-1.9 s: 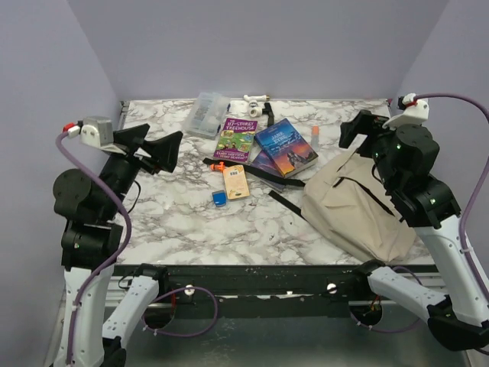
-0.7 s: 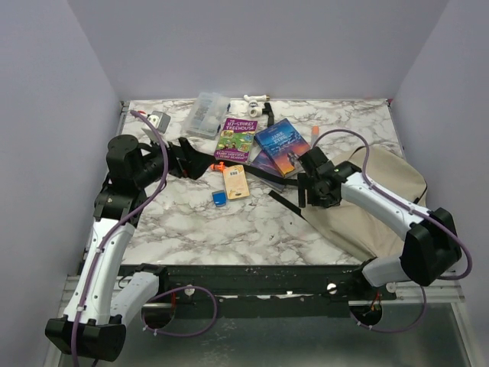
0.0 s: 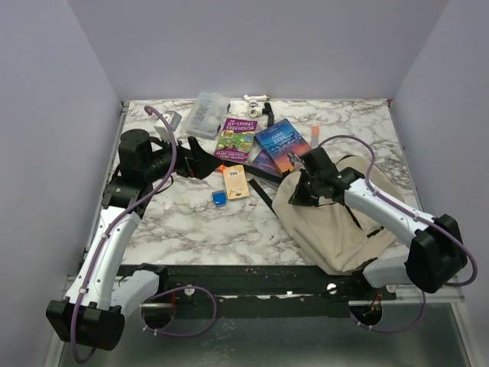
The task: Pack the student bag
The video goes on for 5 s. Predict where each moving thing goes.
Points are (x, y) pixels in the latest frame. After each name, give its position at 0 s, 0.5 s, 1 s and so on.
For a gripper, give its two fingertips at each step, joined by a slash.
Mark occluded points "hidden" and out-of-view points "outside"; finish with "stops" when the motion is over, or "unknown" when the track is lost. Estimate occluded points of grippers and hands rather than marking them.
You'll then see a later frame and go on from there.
beige backpack: (339, 216) (323, 226) stops
robot's left gripper: (202, 155)/(222, 160) (214, 162)/(232, 165) (248, 183)/(262, 179) (267, 189)/(279, 185) (273, 193)/(277, 192) (273, 190)/(273, 190) stops
robot's right gripper: (290, 202)/(290, 202) (271, 187)/(280, 192) (299, 192)/(308, 199) (309, 188)/(316, 196) (303, 188)/(308, 194) (309, 193)/(309, 193) (325, 209)/(325, 209) (303, 192)/(320, 200) (310, 191)/(320, 196) (313, 196)/(316, 198) (318, 199)/(318, 199)

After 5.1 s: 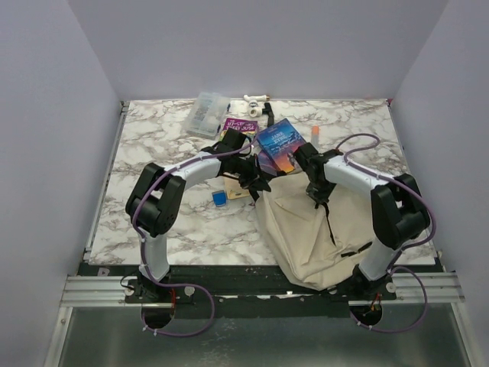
robot's left gripper: (269, 189)/(269, 189) (266, 189)/(266, 189) (253, 178)/(273, 175) (294, 177)/(313, 185) (301, 195)/(320, 199) (309, 198)/(313, 198) (310, 192)/(310, 192) (308, 187)/(308, 187) (307, 184)/(307, 184) (299, 170)/(312, 170) (249, 148)/(270, 148)
robot's right gripper: (321, 202)/(321, 202) (326, 211)/(326, 211) (321, 217)/(321, 217) (322, 212)/(322, 212) (322, 212)/(322, 212) (321, 213)/(321, 213) (323, 226)/(323, 226) (326, 245)/(326, 245) (329, 257)/(329, 257) (312, 226)/(329, 233) (285, 187)/(303, 192)

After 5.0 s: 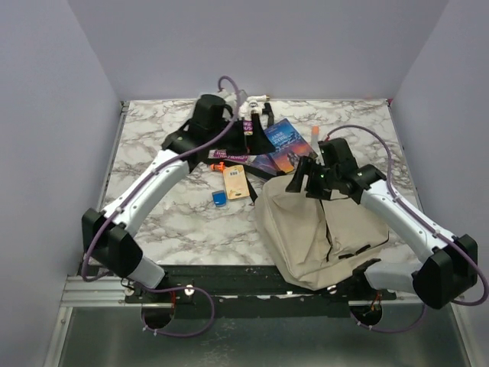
small blue sharpener: (219, 198) (219, 198) (219, 198) hidden hidden hidden hidden (351, 202) (348, 202) (346, 202) (319, 211)
robot's left gripper: (253, 149)/(275, 149) (191, 136)/(218, 135) (170, 132)/(196, 126) (173, 133)/(198, 126) (174, 133)/(198, 126) (188, 135)/(209, 128) (272, 181)/(287, 185) (315, 216)/(324, 219) (308, 216)/(321, 221) (314, 217)/(314, 217) (304, 213)/(304, 213)
robot's right gripper: (287, 190)/(305, 195) (233, 179)/(252, 176) (212, 193)/(230, 189) (210, 199)/(227, 195) (213, 199)/(223, 196) (237, 184)/(248, 181) (316, 201)/(327, 205) (350, 197)/(358, 204) (348, 197)/(356, 204) (346, 197)/(354, 204) (318, 207)/(328, 212)

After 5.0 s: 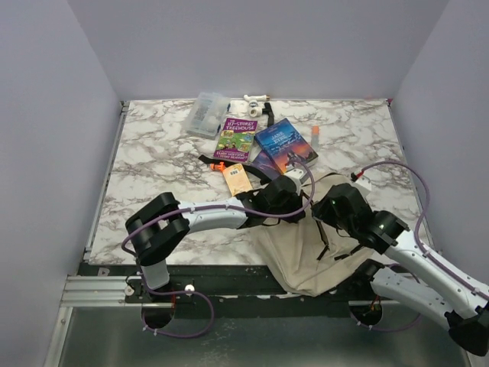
yellow crayon box: (238, 180) (238, 180) (238, 180) (238, 180) (238, 180) hidden (238, 180) (238, 180) (239, 177) (241, 168) (243, 160)
robot's left gripper: (304, 213)/(304, 213) (303, 213)/(303, 213) (304, 212)/(304, 212) (304, 214)/(305, 215) (282, 193)/(294, 200) (172, 139)/(203, 145) (116, 158)/(150, 149) (112, 159)/(146, 149) (117, 158)/(150, 148) (119, 157)/(152, 148) (121, 157)/(154, 148)
robot's right gripper: (316, 207)/(325, 212) (310, 209)/(318, 215) (303, 211)/(316, 220) (314, 182)/(331, 189) (284, 174)/(303, 174) (237, 181)/(261, 173) (224, 202)/(237, 188) (235, 192)/(241, 183) (238, 188)/(240, 185) (241, 181)/(241, 181) (240, 172)/(240, 172)

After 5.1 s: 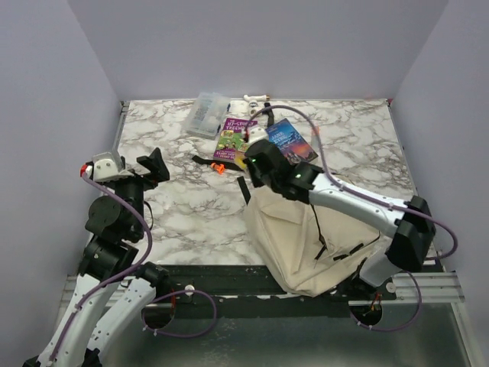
beige backpack: (311, 231) (311, 231) (311, 231) (311, 231) (308, 230) (302, 228) stops
yellow crayon box: (243, 158) (304, 174) (334, 193) (332, 199) (322, 206) (308, 213) (301, 217) stops
robot's left gripper: (125, 156)/(158, 148) (207, 147)/(228, 153) (288, 199)/(303, 204) (299, 212)/(310, 214) (303, 211)/(303, 211) (291, 205)/(291, 205) (290, 207)/(290, 207) (291, 206)/(291, 206) (293, 206)/(293, 206) stops
robot's right gripper: (252, 170)/(252, 170) (312, 183)/(312, 183) (336, 195)/(336, 195) (336, 205)/(336, 205) (323, 208)/(323, 208) (313, 218)/(313, 218) (304, 215)/(305, 216) (295, 206)/(296, 207) (299, 201)/(311, 207) (300, 216)/(301, 217) (302, 208)/(308, 211)

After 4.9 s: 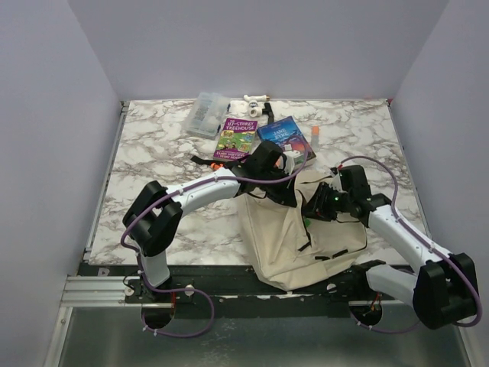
orange-capped highlighter: (315, 137) (315, 137) (315, 137) (315, 137) (315, 137) (315, 137) (315, 137) (316, 137) (325, 147) (325, 173) (314, 190)
robot's left gripper: (297, 205)/(297, 205) (297, 205)/(297, 205) (298, 205)/(298, 205) (295, 203)/(302, 207) (269, 173)/(288, 186) (230, 164)/(254, 178) (232, 166)/(256, 179) (234, 168)/(257, 181) (237, 171)/(260, 183) stops
robot's right gripper: (301, 212)/(305, 215) (301, 217)/(309, 221) (293, 219)/(296, 222) (312, 185)/(322, 190) (312, 156)/(330, 164) (310, 126)/(322, 131) (308, 130)/(319, 133) (313, 132)/(317, 133) (333, 128)/(337, 129) (327, 175)/(331, 176) (312, 182)/(316, 184)

